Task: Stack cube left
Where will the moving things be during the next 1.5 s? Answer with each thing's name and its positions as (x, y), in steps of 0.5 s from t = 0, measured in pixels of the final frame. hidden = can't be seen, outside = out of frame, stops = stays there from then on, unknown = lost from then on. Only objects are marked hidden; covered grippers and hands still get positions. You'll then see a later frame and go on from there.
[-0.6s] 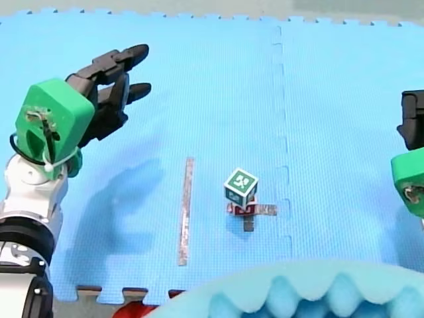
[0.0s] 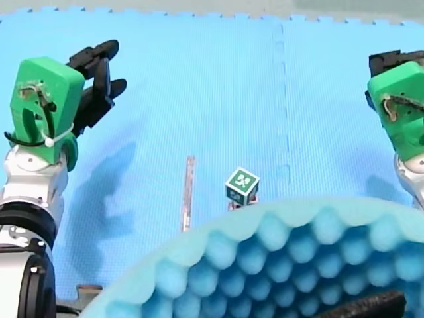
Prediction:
robot's left hand: (115, 66) (123, 54) (128, 54) (133, 55)
robot's right hand: (359, 82) (363, 83) (363, 90) (365, 94)

